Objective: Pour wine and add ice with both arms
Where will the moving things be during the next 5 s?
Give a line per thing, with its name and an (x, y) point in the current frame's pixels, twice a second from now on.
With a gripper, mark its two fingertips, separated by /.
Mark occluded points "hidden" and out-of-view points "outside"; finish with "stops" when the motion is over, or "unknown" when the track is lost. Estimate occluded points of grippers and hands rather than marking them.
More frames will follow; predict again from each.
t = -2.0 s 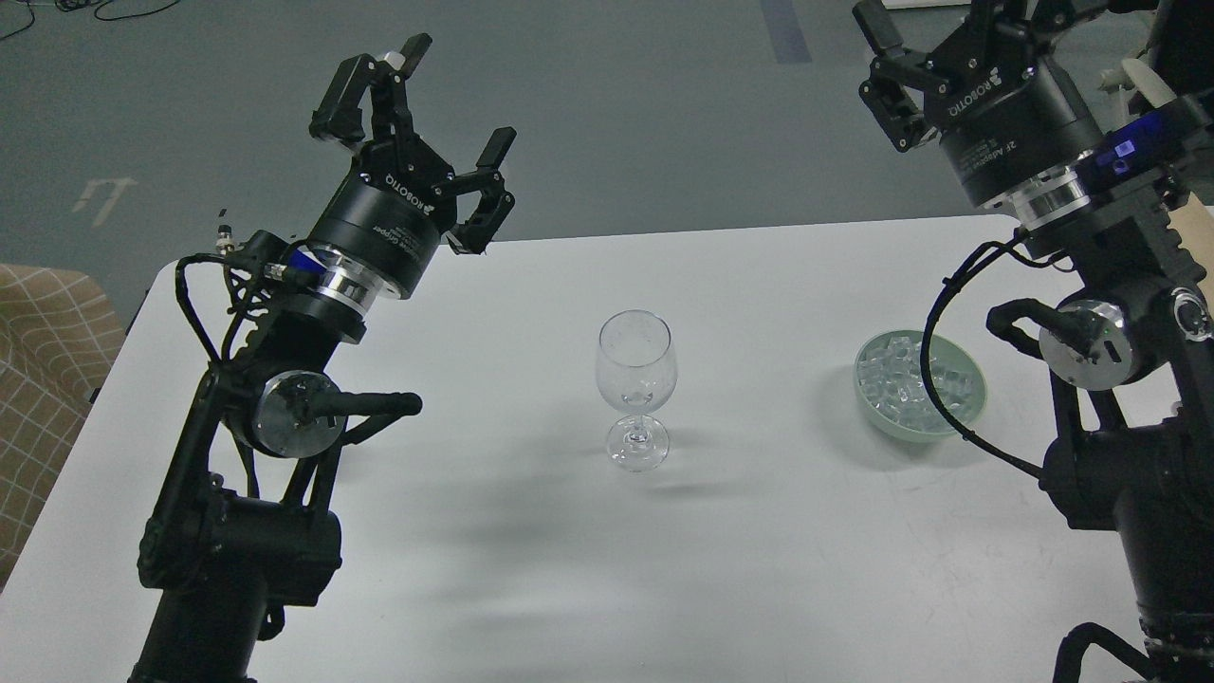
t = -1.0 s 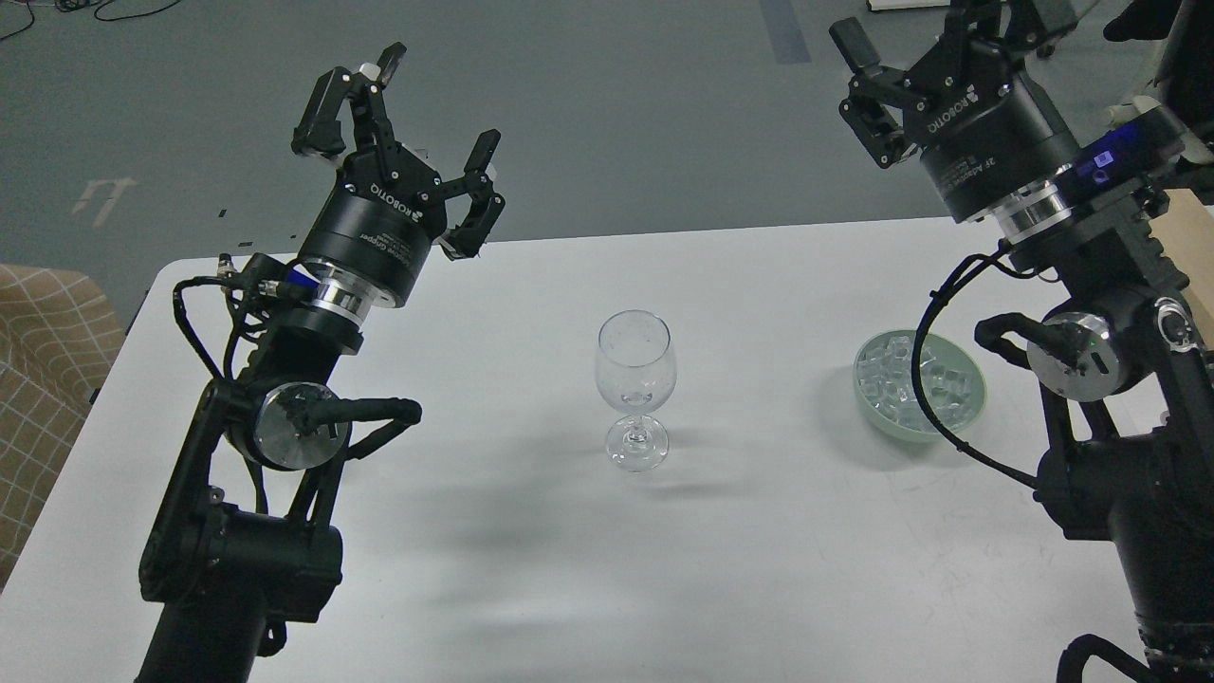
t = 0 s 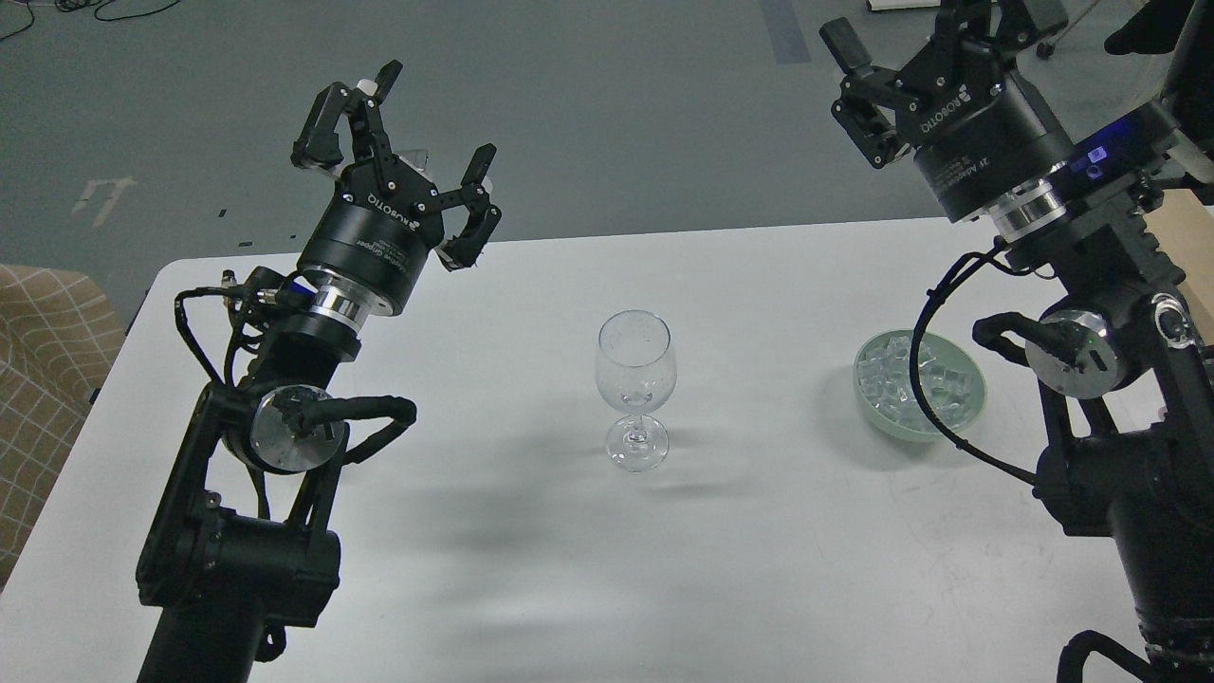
robot's left gripper: (396, 68)/(483, 143) (419, 83)/(503, 159) (389, 23)/(480, 100) (233, 52)/(350, 93) (168, 167)/(286, 185) (179, 234)/(292, 246) (203, 297)/(309, 308) (214, 316)/(319, 325) (209, 386)/(315, 390) (224, 414)/(325, 418) (227, 428)/(324, 426)
robot's right gripper: outside/(829, 24) outside/(828, 28) outside/(832, 35) outside/(854, 79) (937, 63)/(869, 146) (937, 118)/(879, 195) (937, 130)/(879, 205) (940, 132)/(882, 207) (941, 144)/(885, 218) stops

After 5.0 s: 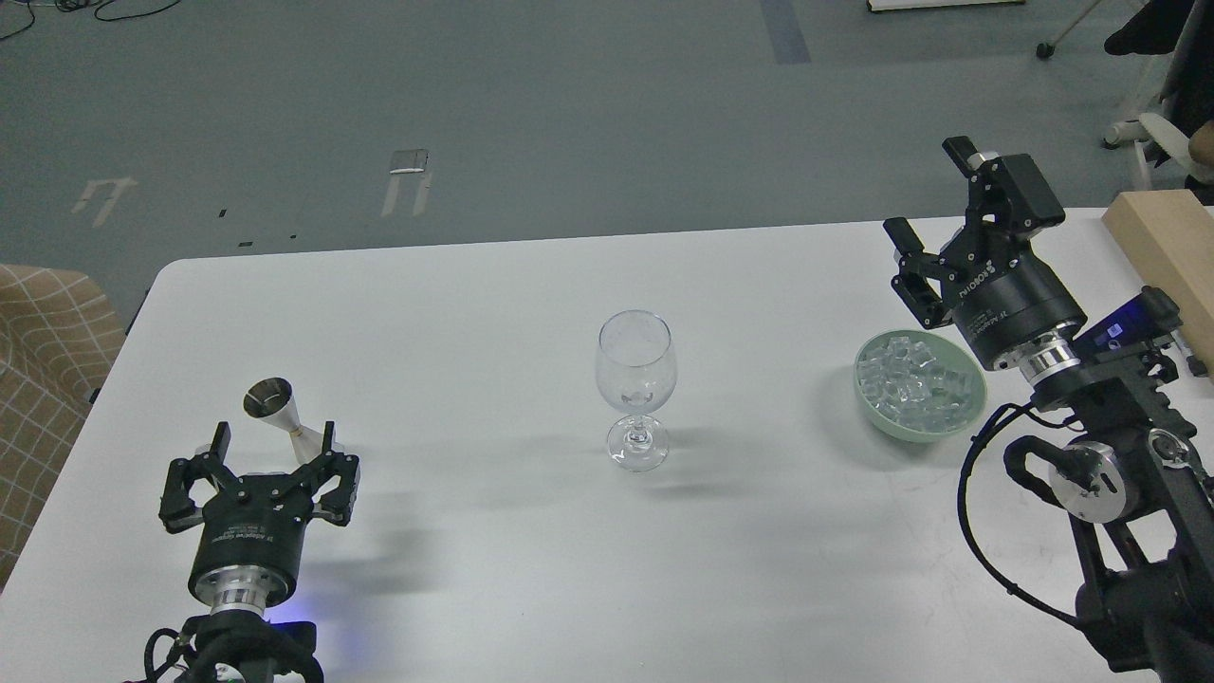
robot's left gripper: (227, 427)/(325, 426) (211, 439)/(305, 431) (216, 403)/(308, 395) (224, 395)/(314, 387) (229, 387)/(296, 381) (232, 394)/(290, 388) (233, 392)/(290, 386) (239, 392)/(296, 387) stops
robot's right gripper: (948, 145)/(891, 219) (951, 152)/(894, 225) (961, 159)/(905, 231) (970, 161)/(916, 234) stops

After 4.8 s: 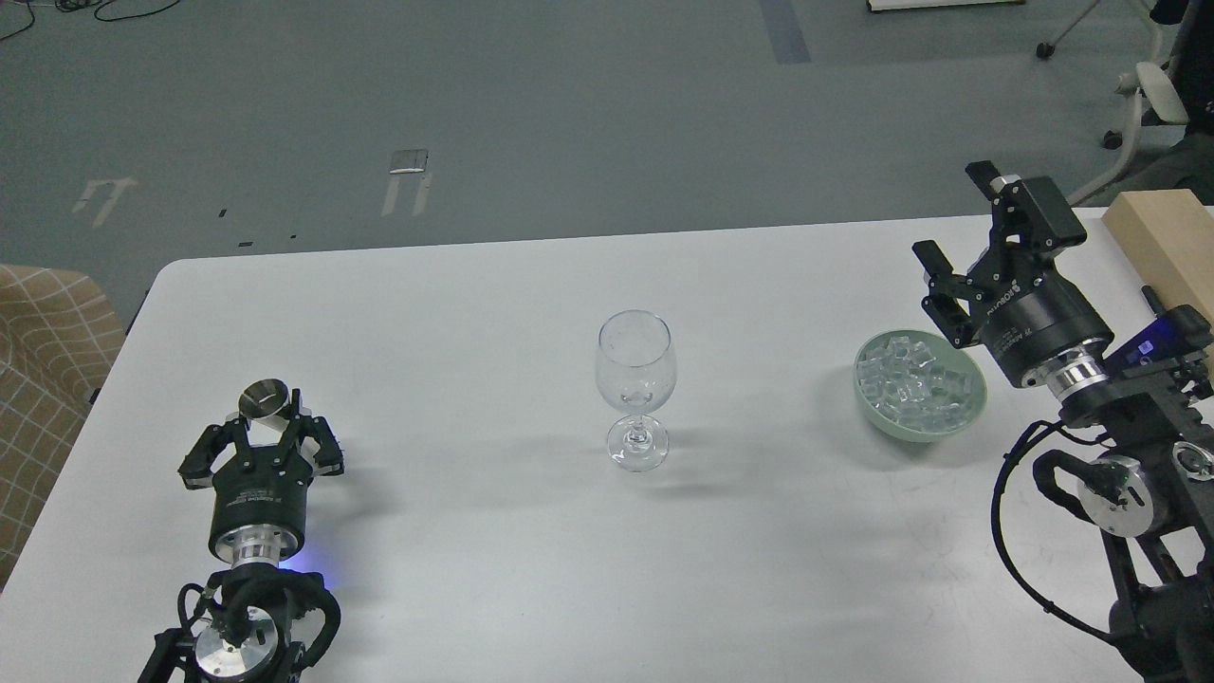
steel jigger: (281, 423) (273, 423) (269, 415) (266, 410) (294, 384) (322, 357) (370, 332) (418, 325) (462, 332) (482, 313) (489, 294)
robot's left gripper: (251, 397)/(290, 394) (245, 396)/(289, 393) (259, 397)/(276, 396) (262, 401)/(273, 400) (280, 375)/(289, 375) (325, 345)/(335, 345) (368, 322)/(377, 323) (425, 308)/(434, 311) (470, 322)/(478, 326) (482, 293)/(490, 297) (494, 283)/(500, 286)
robot's right gripper: (972, 170)/(920, 242) (972, 171)/(920, 243) (972, 173)/(921, 245) (972, 177)/(920, 248) (973, 177)/(922, 249) (973, 180)/(922, 251) (971, 186)/(920, 256) (971, 189)/(920, 259) (973, 195)/(921, 265) (968, 200)/(918, 269) (965, 216)/(916, 283)

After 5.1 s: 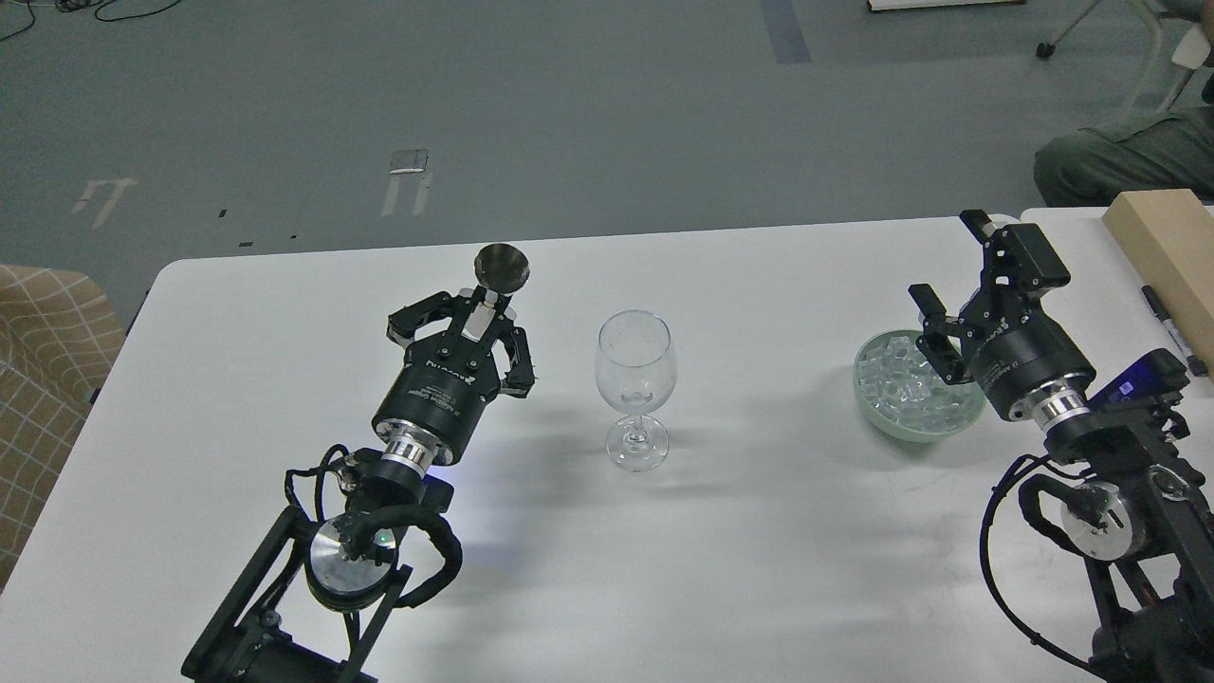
steel jigger: (489, 290) (493, 273) (521, 268) (525, 266) (548, 269) (557, 275) (563, 277) (565, 274) (571, 269) stops
robot's left gripper: (495, 280)/(500, 283) (498, 263)/(504, 266) (526, 255)/(532, 258) (527, 251)/(533, 255) (550, 252)/(558, 257) (560, 257)/(568, 263) (564, 257)/(571, 263) (563, 254)/(571, 260) (575, 244)/(583, 250) stops
robot's right gripper: (965, 217)/(915, 285) (952, 224)/(904, 291) (946, 224)/(899, 291) (945, 222)/(899, 289) (933, 226)/(889, 293) stops

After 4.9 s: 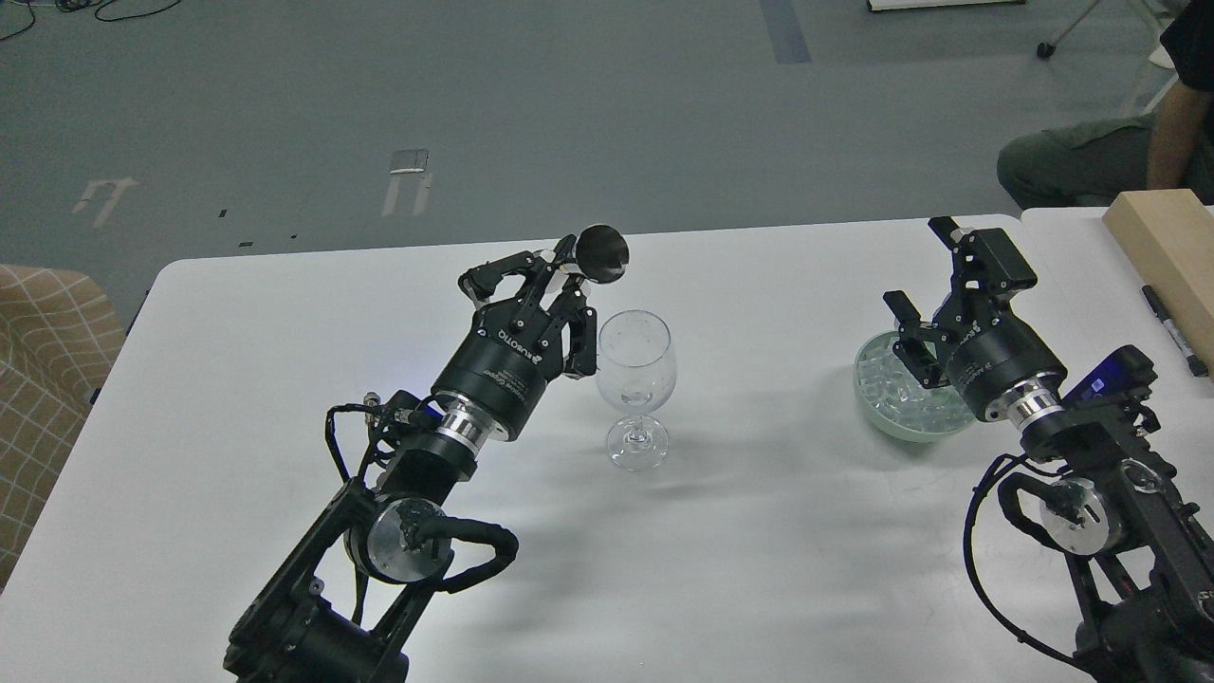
steel jigger: (573, 264) (577, 264) (579, 262) (585, 252) (586, 246) (583, 243) (575, 241) (571, 239) stops
robot's left gripper: (575, 242)/(583, 249) (583, 236)/(591, 244) (577, 238)/(584, 246) (583, 229)/(590, 236) (583, 225)/(590, 233) (582, 217)/(589, 225) (570, 215)/(577, 223) stops

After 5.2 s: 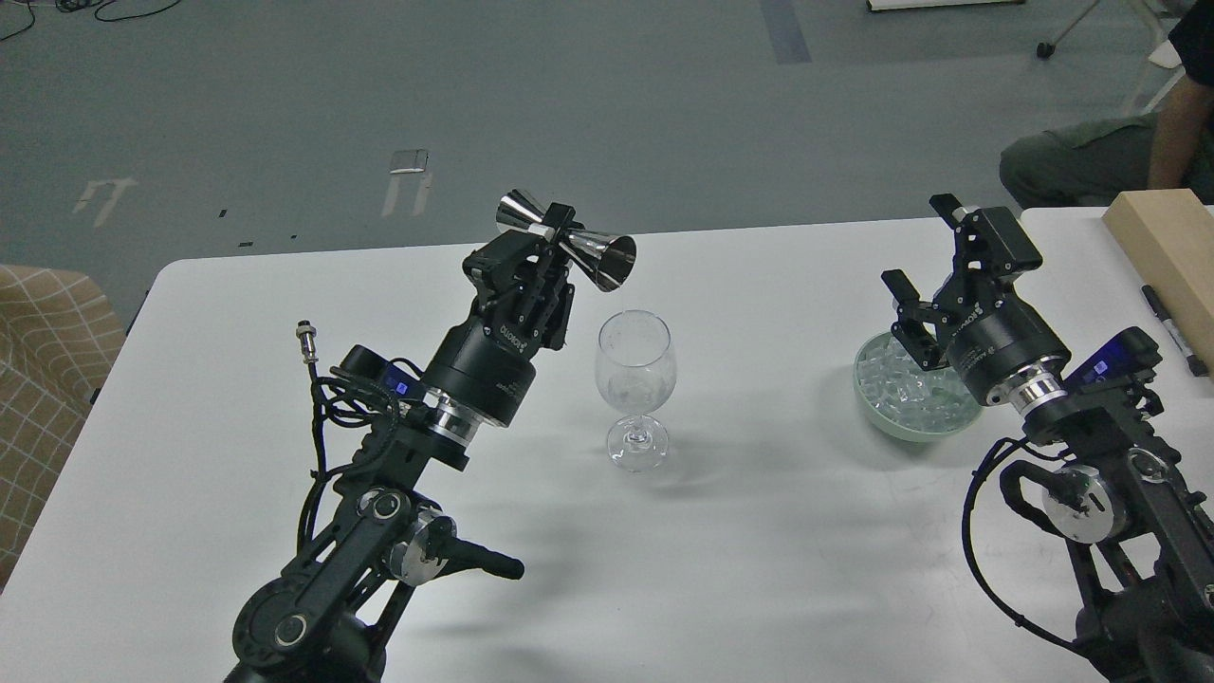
steel jigger: (565, 239) (562, 231) (554, 223) (534, 215) (458, 212) (352, 216) (286, 234) (241, 293) (240, 340) (247, 367) (249, 370)
robot's left gripper: (567, 211)/(571, 218) (574, 205)/(577, 212) (574, 202)/(577, 206) (529, 198)/(532, 201) (454, 192)/(459, 195) (334, 211)/(341, 214) (271, 230)/(279, 232) (234, 294)/(241, 295) (235, 348)/(242, 349) (240, 373)/(250, 373) (246, 375)/(255, 375)
robot's right gripper: (935, 201)/(888, 270) (935, 198)/(887, 267) (935, 193)/(887, 263) (936, 197)/(888, 267) (935, 194)/(887, 264) (934, 193)/(886, 263) (931, 197)/(883, 266) (927, 199)/(880, 269) (924, 218)/(881, 288) stops

